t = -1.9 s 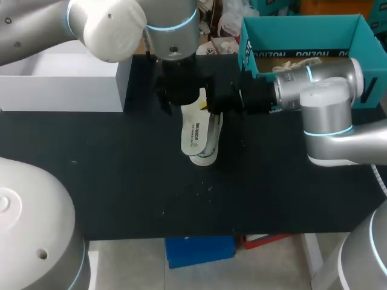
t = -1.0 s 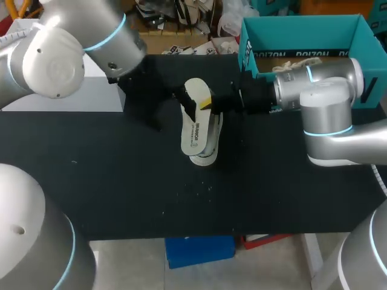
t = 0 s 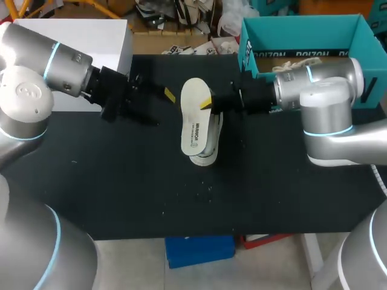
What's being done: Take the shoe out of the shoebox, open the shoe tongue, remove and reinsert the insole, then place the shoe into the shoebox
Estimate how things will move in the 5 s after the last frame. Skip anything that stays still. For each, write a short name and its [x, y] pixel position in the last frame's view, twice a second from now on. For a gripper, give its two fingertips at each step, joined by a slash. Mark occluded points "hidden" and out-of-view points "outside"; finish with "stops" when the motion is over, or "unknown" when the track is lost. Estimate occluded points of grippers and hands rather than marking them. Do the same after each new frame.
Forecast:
white insole: [196, 116] [196, 116] [196, 116] [196, 116] [196, 116] [192, 121] [181, 138] [171, 153] [171, 154] [177, 162] [183, 158]
robot's left gripper: [174, 102]/[161, 122] [179, 104]/[174, 123] [188, 105]/[186, 117] [197, 106]/[196, 115] [200, 109]/[199, 110] [198, 112]/[197, 114] [185, 129]/[184, 130] [178, 146]/[177, 148] [177, 146]/[176, 147] [186, 160]/[185, 161] [188, 161]/[187, 162]
robot's right gripper: [199, 108]/[200, 108] [199, 108]/[200, 108] [199, 108]/[200, 108] [199, 108]/[200, 108] [200, 108]/[200, 109] [204, 105]/[207, 112] [223, 101]/[236, 120] [245, 102]/[262, 121] [248, 102]/[267, 121] [260, 112]/[280, 131] [268, 115]/[287, 134]

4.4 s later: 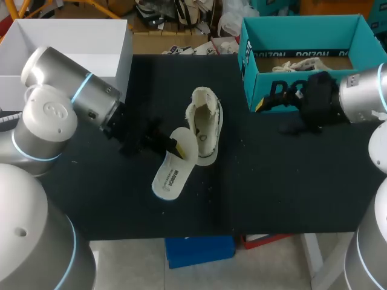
white insole: [176, 163] [182, 159] [188, 154] [193, 150] [197, 143] [199, 139] [199, 142] [203, 141] [209, 133] [213, 126] [218, 118]
robot's left gripper: [183, 157]/[182, 158] [188, 162]/[187, 163] [192, 153]/[191, 154] [199, 147]/[198, 149] [203, 141]/[201, 142] [207, 133]/[206, 134] [211, 131]/[202, 139] [204, 139]/[203, 140] [206, 126]/[205, 127] [213, 118]/[213, 119] [221, 110]/[221, 111]
robot's right gripper: [257, 110]/[277, 129] [267, 115]/[287, 134] [268, 115]/[287, 134] [268, 115]/[287, 134] [268, 115]/[287, 134] [268, 115]/[287, 134] [268, 115]/[288, 134] [268, 115]/[288, 134] [265, 113]/[282, 133] [248, 109]/[259, 126] [235, 111]/[243, 125]

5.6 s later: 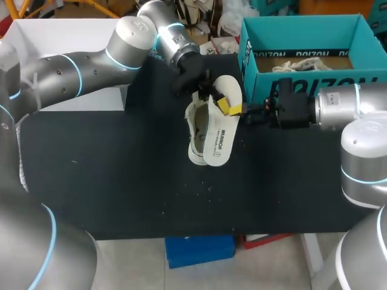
white insole: [223, 120] [222, 111] [223, 112] [224, 113] [224, 113] [224, 112] [224, 112] [222, 113] [221, 112] stops
robot's left gripper: [228, 114]/[227, 115] [227, 105]/[227, 106] [228, 105]/[228, 106] [230, 103]/[229, 108] [219, 104]/[215, 121] [200, 117]/[195, 129] [205, 116]/[191, 134] [208, 112]/[191, 132] [200, 112]/[190, 134] [201, 110]/[193, 132] [201, 114]/[197, 129]
robot's right gripper: [229, 113]/[233, 120] [228, 114]/[231, 120] [227, 114]/[230, 119] [228, 117]/[228, 117] [228, 117]/[228, 118] [228, 117]/[229, 118] [227, 117]/[228, 117] [226, 118]/[226, 118] [225, 116]/[226, 117] [225, 117]/[225, 118] [224, 113]/[224, 114]

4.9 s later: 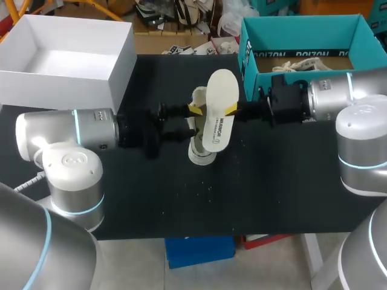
white insole: [220, 110] [217, 111] [214, 113] [212, 114] [209, 120] [207, 125] [206, 132] [206, 138] [207, 141] stops
robot's left gripper: [201, 113]/[196, 132] [204, 109]/[201, 124] [206, 114]/[205, 124] [208, 115]/[207, 122] [206, 119]/[206, 120] [202, 130]/[201, 132] [199, 140]/[198, 141] [200, 142]/[200, 143] [202, 143]/[202, 144] [205, 145]/[204, 146] [204, 146]/[204, 147]
robot's right gripper: [225, 114]/[225, 115] [221, 116]/[221, 116] [219, 117]/[219, 118] [216, 117]/[217, 118] [219, 118]/[222, 124] [238, 115]/[254, 134] [251, 123]/[269, 135] [262, 123]/[280, 129] [261, 138]/[283, 128] [262, 141]/[287, 129] [265, 144]/[289, 132]

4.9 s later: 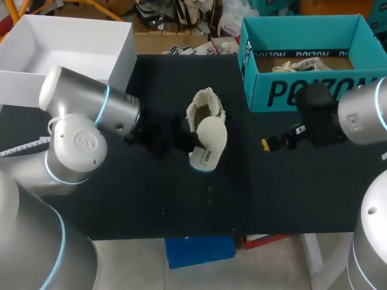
white insole: [209, 143] [197, 146] [194, 146] [194, 146] [196, 143] [199, 138] [201, 134] [202, 133] [203, 133] [204, 129] [205, 126]
robot's left gripper: [206, 148]/[205, 149] [193, 146]/[192, 147] [185, 150]/[184, 151] [189, 149]/[188, 149] [194, 142]/[193, 143] [199, 136]/[198, 137] [198, 130]/[197, 131] [207, 126]/[198, 133] [201, 137]/[192, 143] [197, 136]/[195, 137] [202, 130]/[200, 131]

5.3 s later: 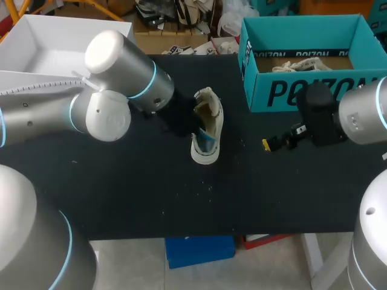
robot's left gripper: [205, 130]/[204, 131] [213, 127]/[202, 135] [201, 135]/[197, 137] [199, 140]/[199, 140] [201, 145]/[201, 145] [205, 145]/[205, 145] [210, 139]/[210, 139] [195, 128]/[192, 129] [180, 106]/[179, 106] [188, 86]/[188, 86] [208, 95]/[208, 95]

